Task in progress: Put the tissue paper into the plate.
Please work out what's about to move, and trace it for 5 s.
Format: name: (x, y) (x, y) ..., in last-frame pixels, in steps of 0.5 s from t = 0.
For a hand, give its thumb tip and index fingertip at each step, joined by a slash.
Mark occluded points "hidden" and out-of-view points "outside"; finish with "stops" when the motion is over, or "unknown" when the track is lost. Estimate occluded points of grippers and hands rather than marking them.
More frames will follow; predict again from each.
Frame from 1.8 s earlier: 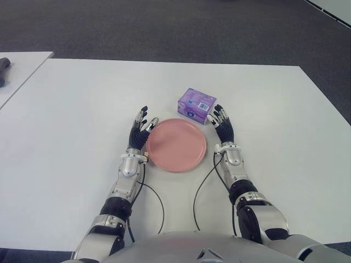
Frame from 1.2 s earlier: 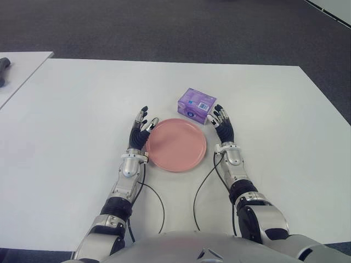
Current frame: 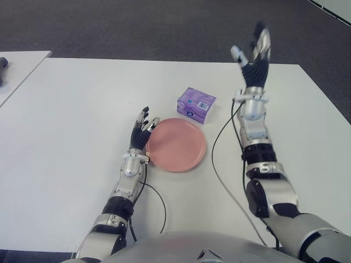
purple tissue pack: (196, 106) (196, 106) (196, 106) (196, 106) (196, 106) (196, 106) (197, 106) (198, 106) (203, 107) (208, 108) (213, 111)
right robot hand: (233, 48)/(261, 22) (217, 44)/(244, 12) (200, 41)/(227, 1) (182, 68)/(201, 38) (171, 90)/(183, 66) (172, 103)/(179, 80) (172, 104)/(180, 81) (174, 105)/(183, 82) (185, 111)/(194, 88) (196, 117)/(205, 94) (206, 124)/(213, 99)

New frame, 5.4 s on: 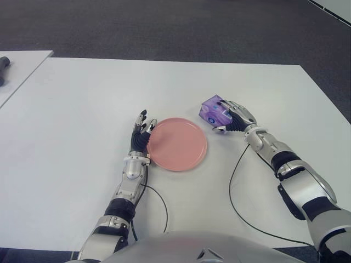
right robot hand: (213, 129)/(218, 103) (214, 130)/(218, 103) (214, 130)/(219, 104) (214, 130)/(219, 104) (218, 126)/(222, 97) (222, 111)/(231, 74) (224, 89)/(240, 43) (214, 79)/(230, 35) (206, 90)/(218, 57) (193, 106)/(200, 79) (197, 111)/(203, 86)

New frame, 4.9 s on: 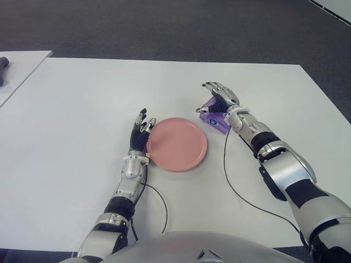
purple tissue pack: (220, 114) (220, 114) (220, 114) (220, 114) (220, 114) (219, 115) (218, 117) (217, 119) (214, 122) (212, 120) (212, 120)
right robot hand: (196, 111)/(202, 85) (198, 114)/(204, 89) (202, 112)/(209, 87) (205, 112)/(212, 87) (206, 117)/(211, 92) (207, 124)/(210, 98) (206, 128)/(207, 102) (205, 131)/(206, 105) (203, 134)/(202, 108) (201, 131)/(200, 106) (201, 131)/(199, 105)

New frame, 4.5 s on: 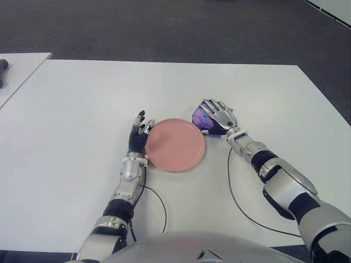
purple tissue pack: (212, 120) (212, 120) (212, 120) (212, 121) (212, 122) (212, 122) (212, 122) (212, 123) (213, 117) (211, 97) (192, 96)
right robot hand: (201, 131)/(200, 106) (201, 131)/(199, 105) (201, 131)/(199, 105) (201, 131)/(200, 106) (201, 131)/(201, 109) (200, 131)/(202, 110) (200, 131)/(202, 110) (200, 130)/(203, 110) (200, 123)/(207, 102) (196, 100)/(210, 77) (178, 100)/(191, 74)

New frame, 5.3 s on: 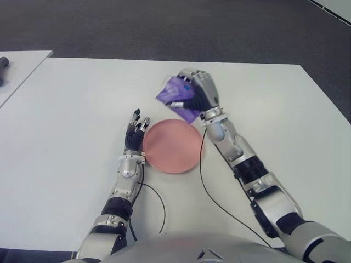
purple tissue pack: (180, 100) (166, 136) (168, 145) (172, 148) (174, 147) (174, 145) (176, 143) (176, 142) (180, 143) (182, 144) (182, 142)
right robot hand: (166, 104)/(178, 77) (152, 146)/(154, 117) (155, 157)/(152, 128) (161, 160)/(156, 132) (163, 159)/(158, 131) (163, 156)/(159, 129) (164, 153)/(161, 127) (165, 152)/(161, 126) (172, 157)/(158, 128) (176, 160)/(157, 128) (177, 157)/(160, 127)

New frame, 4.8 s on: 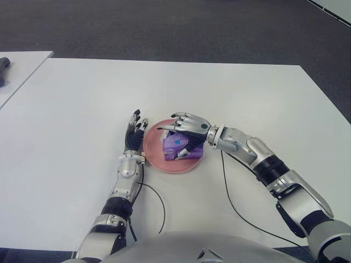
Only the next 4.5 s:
right robot hand: (175, 159)/(157, 129) (179, 154)/(164, 123) (194, 122)/(189, 92) (212, 92)/(216, 64) (225, 97)/(232, 75) (217, 115)/(230, 94) (213, 123)/(230, 101) (219, 123)/(235, 104) (216, 122)/(229, 109) (212, 123)/(223, 115)

